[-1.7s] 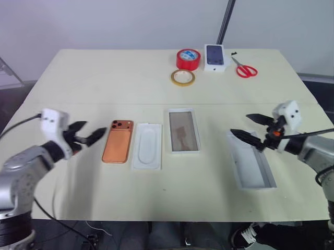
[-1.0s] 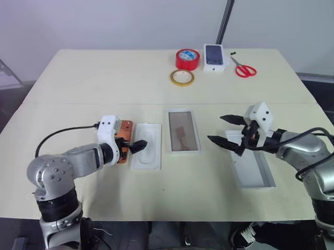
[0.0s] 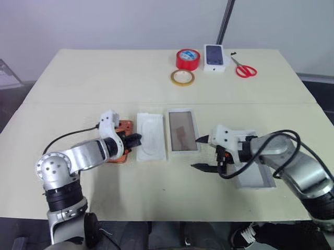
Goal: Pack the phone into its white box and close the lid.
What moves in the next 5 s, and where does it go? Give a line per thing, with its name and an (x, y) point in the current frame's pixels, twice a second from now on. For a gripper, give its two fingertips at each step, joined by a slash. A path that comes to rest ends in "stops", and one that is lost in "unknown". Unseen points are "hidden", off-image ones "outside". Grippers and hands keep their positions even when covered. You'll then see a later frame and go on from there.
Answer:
orange phone: (117, 142) (117, 142) (117, 142) (117, 142) (117, 142) (117, 142) (117, 142) (117, 142) (117, 142) (127, 142) (137, 142)
white insert tray: (151, 136) (142, 128) (149, 130) (172, 134) (182, 139) (183, 141) stops
white box base with brown interior: (184, 131) (185, 134) (185, 140) stops
left gripper: (141, 136)/(140, 142) (132, 128)/(131, 132) (139, 129)/(137, 133) (161, 132)/(160, 137) (173, 129)/(168, 134) (153, 135)/(143, 131) (141, 152)/(129, 139) (137, 143)/(125, 133) (115, 139)/(106, 140) (130, 139)/(118, 144) (145, 140)/(132, 146)
right gripper: (190, 165)/(195, 141) (185, 159)/(187, 152) (182, 168)/(184, 156) (197, 157)/(202, 138) (206, 142)/(212, 126) (190, 134)/(191, 126) (178, 134)/(178, 129) (176, 134)/(175, 130) (156, 142)/(156, 139) (151, 145)/(151, 142) (152, 146)/(152, 143)

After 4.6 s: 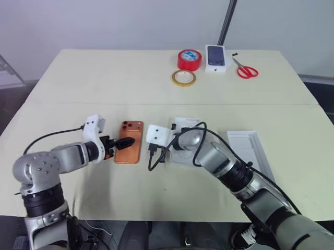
orange phone: (129, 142) (139, 142) (139, 142) (140, 141) (169, 135) (184, 136) (185, 139) (186, 141) (187, 142) (198, 146) (214, 152)
white box base with brown interior: (185, 142) (185, 142) (185, 142) (185, 142) (186, 143) (187, 143) (187, 143) (187, 143) (187, 143) (198, 147) (215, 154)
white box lid with orange phone picture: (250, 159) (250, 159) (250, 159) (250, 159) (250, 159) (250, 159) (250, 159) (250, 159) (250, 159) (255, 161) (263, 165)
left gripper: (135, 140)/(122, 144) (147, 141)/(135, 146) (143, 144)/(139, 147) (142, 143)/(139, 147) (171, 137)/(168, 140) (186, 138)/(183, 142) (189, 138)/(179, 142) (161, 132)/(156, 135) (169, 136)/(167, 138) (183, 142)/(181, 144) (197, 149)/(196, 151)
right gripper: (151, 145)/(151, 142) (152, 146)/(152, 143) (151, 147)/(151, 144) (156, 142)/(156, 139) (203, 136)/(204, 135) (218, 137)/(219, 135) (219, 137)/(220, 135) (213, 136)/(214, 134) (204, 140)/(205, 138) (212, 145)/(213, 143) (228, 150)/(229, 148)

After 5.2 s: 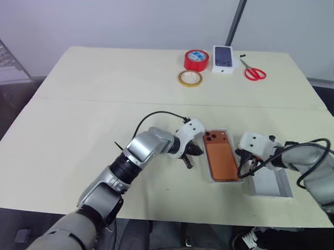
white box lid with orange phone picture: (266, 166) (264, 164) (269, 162) (231, 150) (183, 135) (191, 141) (203, 147) (207, 149) (210, 150) (215, 150) (219, 151)
left gripper: (203, 152)/(201, 154) (184, 144)/(183, 145) (178, 156)/(177, 158) (167, 146)/(166, 148) (155, 131)/(153, 133) (180, 143)/(179, 144) (200, 147)/(198, 149) (182, 142)/(181, 144) (184, 145)/(182, 147) (192, 150)/(190, 151) (200, 155)/(199, 156)
right gripper: (235, 152)/(236, 151) (243, 162)/(254, 148) (246, 162)/(252, 161) (216, 150)/(221, 152) (176, 135)/(181, 136) (191, 130)/(195, 134) (221, 131)/(229, 138) (227, 136)/(231, 137) (228, 140)/(230, 138) (230, 143)/(231, 141) (231, 146)/(232, 144)

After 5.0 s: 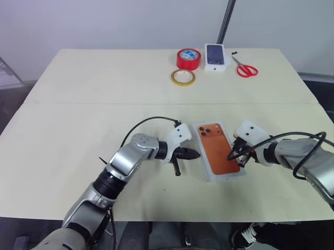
white box lid with orange phone picture: (219, 151) (218, 151) (217, 152) (217, 152) (217, 152) (217, 152) (220, 151) (223, 150) (225, 150) stops
left gripper: (200, 155)/(199, 156) (200, 155)/(198, 156) (197, 144)/(195, 146) (197, 137)/(196, 139) (202, 137)/(200, 138) (197, 137)/(195, 139) (200, 142)/(198, 144) (203, 148)/(202, 149) (206, 151)/(204, 153) (206, 151)/(204, 153) (207, 139)/(206, 140)
right gripper: (231, 146)/(232, 144) (231, 149)/(232, 147) (237, 147)/(238, 146) (238, 149)/(239, 147) (232, 154)/(233, 153) (232, 144)/(233, 142) (235, 145)/(236, 143) (238, 147)/(239, 145) (240, 148)/(241, 146) (247, 149)/(248, 147) (242, 156)/(243, 154)

